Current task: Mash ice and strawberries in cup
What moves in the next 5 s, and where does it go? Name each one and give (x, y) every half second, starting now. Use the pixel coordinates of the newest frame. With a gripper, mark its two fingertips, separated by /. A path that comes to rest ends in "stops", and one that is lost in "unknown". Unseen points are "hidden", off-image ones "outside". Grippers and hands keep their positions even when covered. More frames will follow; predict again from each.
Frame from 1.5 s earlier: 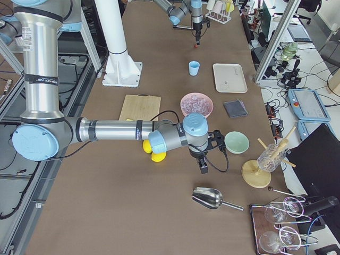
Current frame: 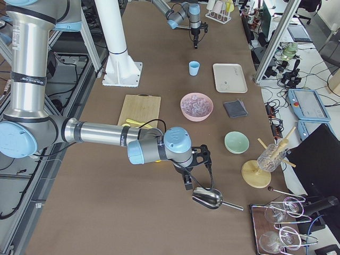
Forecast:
red strawberry: (195, 46) (199, 47) (202, 47) (198, 55) (194, 62) hidden hidden hidden hidden hidden hidden
robot's left gripper: (196, 42)/(195, 48) (196, 45)/(195, 47) (201, 45)/(200, 47) (202, 52)/(202, 53) (194, 61)/(194, 63) (193, 61)/(193, 63) (194, 56)/(195, 60) (197, 39)/(198, 44) (197, 21)/(196, 26) (194, 21)/(193, 26) (193, 22)/(191, 27)

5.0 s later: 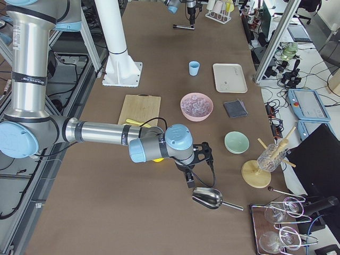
steel muddler with black tip: (184, 27) (184, 27) (184, 28) (188, 28) (197, 30) (205, 31) (208, 39) (205, 49) stops
robot's left gripper: (192, 23)/(191, 27) (190, 24)/(189, 28) (189, 27)/(188, 29) (190, 28)/(189, 29) (209, 25)/(208, 26) (218, 17)/(217, 18) (214, 33)/(213, 35) (210, 45)/(210, 46) (207, 49)/(207, 50) (208, 44)/(208, 46) (208, 47)/(208, 49)
robot's right gripper: (187, 165)/(191, 183) (186, 165)/(190, 184) (187, 165)/(191, 183) (186, 165)/(191, 183) (185, 164)/(190, 183) (183, 165)/(187, 184) (182, 166)/(186, 184) (181, 166)/(185, 185) stops

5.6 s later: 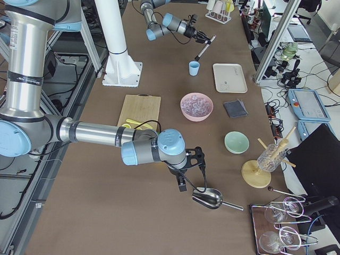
steel muddler with black tip: (205, 48) (200, 39) (196, 30) (191, 21) (191, 23) stops
robot's left gripper: (211, 42)/(211, 44) (214, 36)/(214, 37) (205, 25)/(205, 26) (196, 21)/(196, 22) (195, 20)/(195, 23) (200, 11)/(200, 16) outside outside outside stops

